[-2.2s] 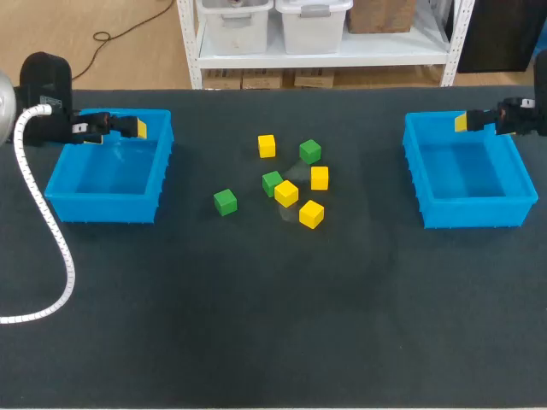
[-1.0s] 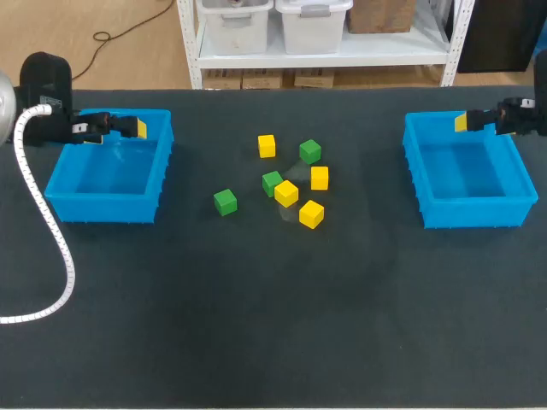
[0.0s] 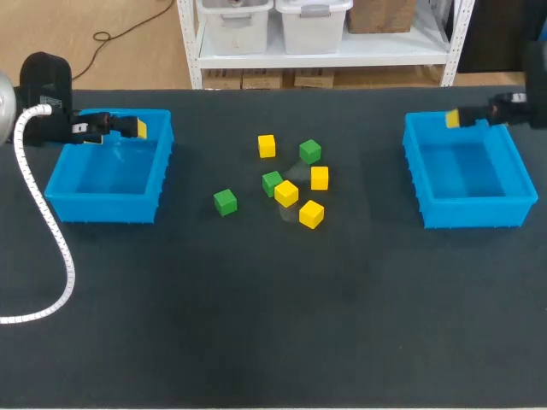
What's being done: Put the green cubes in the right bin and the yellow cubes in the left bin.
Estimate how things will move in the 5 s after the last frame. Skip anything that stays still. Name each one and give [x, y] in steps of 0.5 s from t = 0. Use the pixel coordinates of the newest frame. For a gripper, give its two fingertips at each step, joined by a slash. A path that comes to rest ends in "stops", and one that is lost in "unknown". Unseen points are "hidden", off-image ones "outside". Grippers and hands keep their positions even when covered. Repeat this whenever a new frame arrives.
green cube: [226, 202] [226, 202] [226, 202] [226, 202] hidden hidden hidden [268, 146] [365, 108] [460, 132] hidden
robot's right gripper: [449, 121]/[487, 120] [369, 121]/[408, 111] [293, 155]/[334, 140] [244, 191]/[282, 171] [218, 205]/[255, 184] [210, 208]/[248, 187] [224, 204]/[241, 195] [243, 162]/[257, 154] [354, 98]/[370, 96] [463, 132]/[481, 134] [439, 124]/[481, 125]

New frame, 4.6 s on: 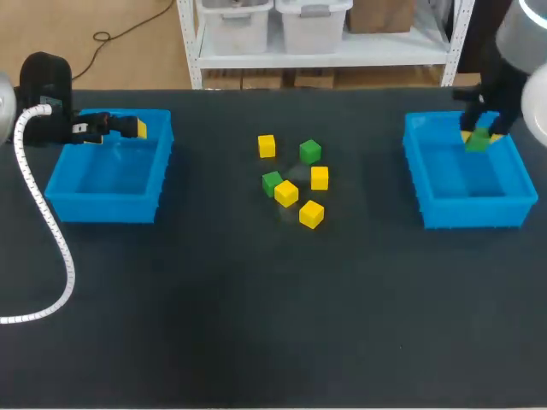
green cube: [273, 184] [273, 184] [273, 184] [273, 184] [273, 184] [273, 184] hidden hidden [275, 181] [258, 177] [247, 174]
yellow cube: [286, 194] [286, 194] [286, 194] [286, 194] [286, 194] [287, 191] [292, 174] [292, 171] [286, 189] [284, 195] [285, 195]
robot's right gripper: [469, 139]/[487, 141] [417, 116]/[466, 116] [303, 145]/[346, 129] [267, 180]/[304, 162] [259, 192]/[294, 173] [262, 194]/[289, 178] [272, 182]/[284, 175] [293, 167]/[306, 159] [278, 183]/[290, 174] [260, 195]/[289, 173] [250, 195]/[283, 169]

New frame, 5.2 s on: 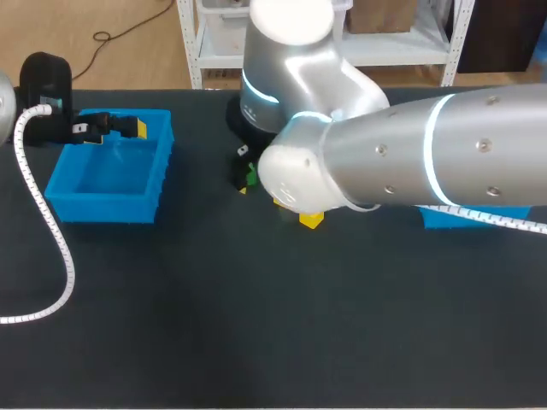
green cube: [247, 174] hidden hidden hidden hidden [451, 127] [444, 161] [439, 182] stops
robot's right gripper: [244, 188]/[278, 164] [228, 182]/[266, 162] [240, 176]/[263, 165] [254, 143]/[268, 135] [359, 96]/[376, 92] [454, 138]/[472, 137] [390, 123]/[437, 113] [322, 148]/[359, 128] [305, 160]/[331, 136] [300, 164]/[326, 142] [306, 157]/[317, 148]

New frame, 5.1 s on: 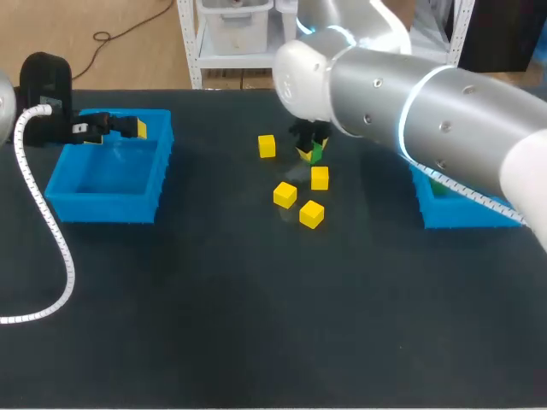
green cube: [313, 152] [336, 101] [413, 107] [474, 116] [467, 139] [451, 173] stops
robot's left gripper: [101, 140]/[142, 135] [101, 140]/[142, 135] [101, 140]/[142, 135] [101, 140]/[142, 135] [101, 140]/[142, 135] [101, 140]/[142, 135] [104, 141]/[145, 141] [185, 136]/[222, 154] [237, 146]/[273, 167] [258, 168]/[293, 190] [262, 179]/[296, 201]
robot's right gripper: [308, 157]/[317, 149] [331, 102]/[343, 95] [435, 76]/[450, 74] [466, 123]/[481, 123] [463, 133]/[481, 133] [451, 129]/[495, 130] stops

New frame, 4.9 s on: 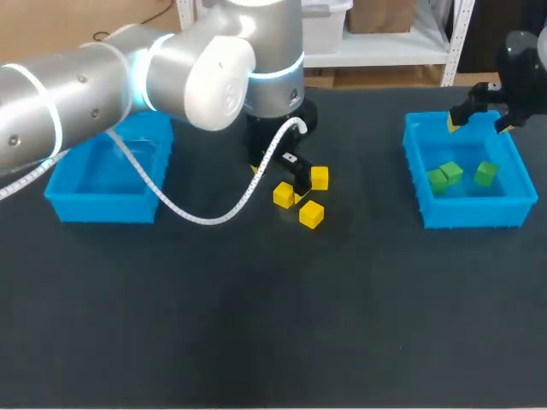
yellow cube: [285, 195] [281, 194] [213, 175] [144, 155] [89, 144] [88, 164] [87, 183] stops
robot's left gripper: [262, 178]/[296, 200] [273, 192]/[287, 202] [248, 144]/[260, 152] [134, 107]/[150, 114] [77, 138]/[107, 149] [147, 113]/[192, 132] [220, 123]/[262, 139] [240, 130]/[283, 142] [249, 145]/[291, 155] [250, 154]/[286, 162] [269, 156]/[275, 157]

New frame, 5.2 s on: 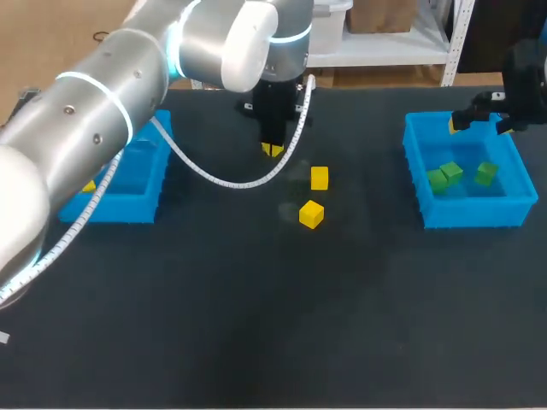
yellow cube: [273, 143] [273, 143] [273, 143] [273, 144] [270, 134] [259, 108] [151, 91] [135, 130] [119, 170] [109, 193] [109, 193]
robot's left gripper: [270, 153]/[270, 153] [252, 149]/[274, 158] [241, 143]/[280, 159] [252, 144]/[283, 157] [268, 150]/[281, 156] [245, 114]/[258, 121] [131, 101]/[148, 108] [84, 136]/[120, 148] [192, 111]/[236, 135] [270, 138]/[311, 157] [297, 155]/[340, 170]

